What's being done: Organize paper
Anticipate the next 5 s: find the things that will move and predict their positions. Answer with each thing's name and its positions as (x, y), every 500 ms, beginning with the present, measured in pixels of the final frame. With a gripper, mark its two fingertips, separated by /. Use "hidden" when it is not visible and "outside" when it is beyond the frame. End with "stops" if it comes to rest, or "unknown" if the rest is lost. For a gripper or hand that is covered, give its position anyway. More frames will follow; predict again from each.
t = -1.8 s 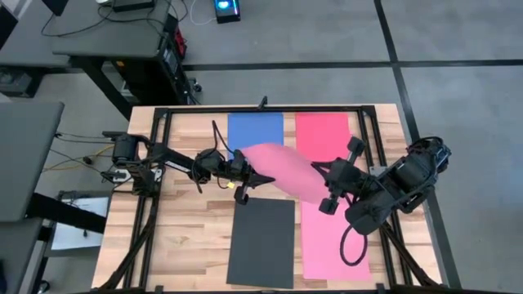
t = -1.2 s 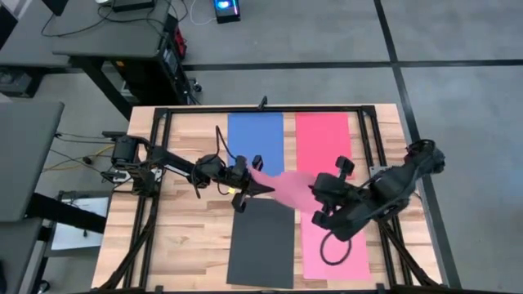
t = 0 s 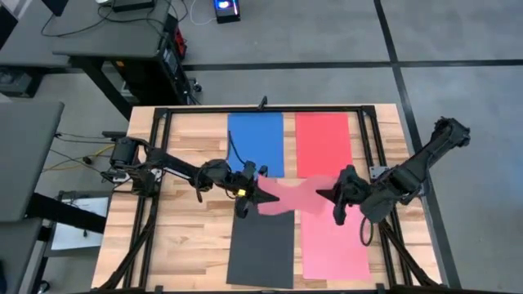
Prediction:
pink paper sheet: (301, 195) (311, 212) (319, 216) (328, 224) (337, 233) (338, 240) (334, 245) stops
robot's left gripper: (277, 196)/(277, 196) (288, 211)/(288, 211) (288, 210)/(288, 210) (286, 211)/(286, 211) (282, 212)/(282, 212) (282, 212)/(282, 212) (281, 212)/(281, 212) (281, 213)/(281, 213) (278, 214)/(278, 214) (277, 214)/(277, 214) (260, 220)/(260, 220)
robot's right gripper: (317, 191)/(317, 191) (329, 198)/(329, 198) (340, 207)/(340, 207) (350, 214)/(350, 214) (357, 221)/(357, 221) (348, 236)/(348, 236) (354, 232)/(354, 232) (347, 228)/(347, 228) (349, 226)/(351, 225) (348, 224)/(356, 219) (351, 219)/(360, 213)

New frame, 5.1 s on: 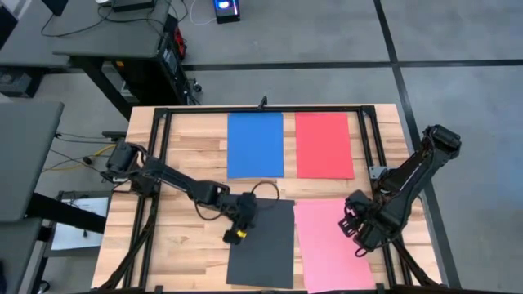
black paper stack: (262, 242) (263, 239) (263, 236) (262, 230) (260, 228) (255, 226) (249, 224) stops
robot's left gripper: (257, 224)/(257, 224) (245, 223)/(245, 223) (240, 219)/(240, 219) (235, 214)/(235, 214) (231, 211)/(231, 211) (231, 208)/(231, 208) (232, 193)/(232, 193) (229, 150)/(229, 150) (222, 133)/(222, 133) (223, 125)/(223, 125) (225, 129)/(225, 129)
robot's right gripper: (349, 218)/(358, 211) (345, 214)/(353, 207) (342, 212)/(350, 205) (342, 212)/(350, 205) (341, 212)/(349, 205) (335, 210)/(343, 203) (315, 196)/(322, 188) (293, 143)/(294, 142) (279, 135)/(279, 135) (288, 124)/(288, 124) (287, 126)/(287, 126)

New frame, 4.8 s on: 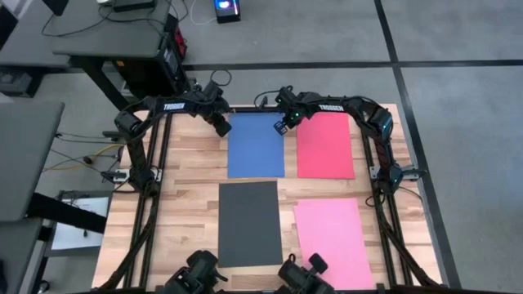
robot's left gripper: (224, 129)/(224, 129) (228, 129)/(228, 129) (230, 130)/(230, 130) (232, 130)/(232, 130) (232, 130)/(232, 130) (229, 127)/(229, 127) (228, 126)/(228, 126) (228, 137)/(228, 137) (234, 175)/(234, 175) (235, 186)/(235, 186) (234, 185)/(234, 185)
robot's right gripper: (288, 126)/(288, 126) (286, 126)/(286, 126) (283, 127)/(283, 127) (281, 128)/(281, 128) (281, 126)/(281, 126) (283, 126)/(283, 126) (288, 123)/(288, 123) (285, 132)/(285, 132) (272, 177)/(272, 177) (269, 180)/(269, 180) (268, 179)/(268, 179)

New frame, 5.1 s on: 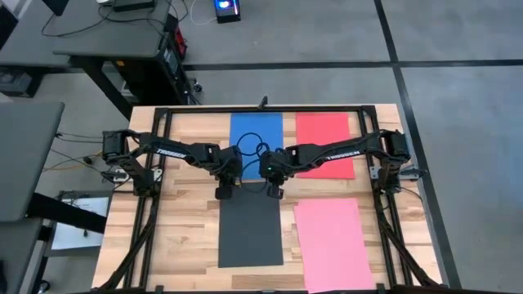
robot's left gripper: (235, 184)/(235, 184) (234, 185)/(234, 185) (235, 185)/(235, 185) (233, 183)/(233, 183) (234, 180)/(234, 180) (234, 177)/(234, 177) (233, 178)/(233, 178) (224, 171)/(224, 171) (224, 168)/(224, 168) stops
robot's right gripper: (268, 179)/(268, 179) (268, 179)/(268, 179) (268, 179)/(268, 179) (268, 179)/(268, 179) (268, 179)/(268, 179) (268, 179)/(268, 179) (275, 174)/(275, 174) (288, 166)/(288, 166) (287, 163)/(287, 163) stops

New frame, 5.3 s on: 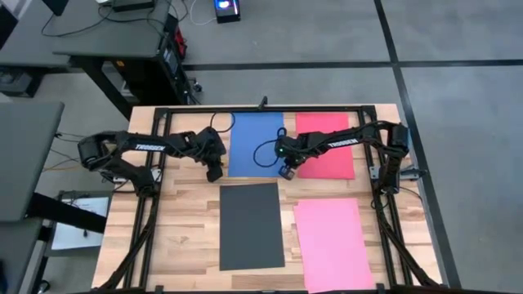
robot's left gripper: (223, 165)/(223, 165) (232, 167)/(232, 167) (263, 209)/(263, 209) (285, 223)/(285, 223) (289, 217)/(289, 217) (289, 212)/(289, 212) (296, 208)/(296, 208) (297, 203)/(297, 203) (295, 199)/(295, 199) (292, 196)/(292, 196) (278, 195)/(278, 195)
robot's right gripper: (287, 164)/(287, 164) (294, 171)/(294, 171) (319, 204)/(319, 204) (356, 215)/(356, 215) (366, 216)/(366, 216) (363, 215)/(363, 215) (362, 214)/(362, 214) (362, 214)/(362, 214) (366, 208)/(366, 208) (348, 228)/(348, 228) (337, 276)/(337, 276)

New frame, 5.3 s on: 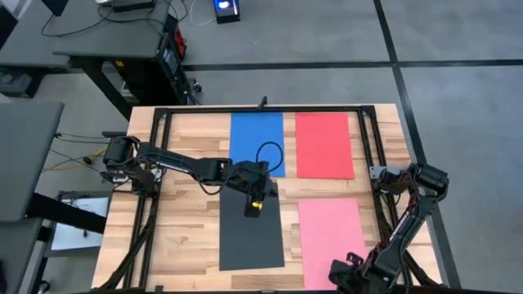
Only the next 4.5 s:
pink paper sheet: (334, 245) (333, 243) (332, 242) (331, 239) (329, 233) (326, 227) stops
pink paper stack: (334, 242) (334, 241) (333, 239) (332, 238) (329, 232) (326, 226) stops
robot's left gripper: (278, 195)/(278, 195) (277, 196)/(277, 196) (277, 196)/(277, 196) (277, 196)/(277, 196) (277, 196)/(277, 196) (276, 196)/(276, 196) (274, 200)/(274, 200) (278, 224)/(278, 224) (286, 247)/(286, 247) (291, 244)/(291, 244)
robot's right gripper: (338, 290)/(338, 290) outside (355, 290)/(355, 290) (349, 282)/(349, 282) (346, 274)/(346, 274) (341, 266)/(341, 266) (342, 268)/(342, 268) (360, 259)/(360, 259) (375, 256)/(375, 256) (373, 258)/(373, 258)

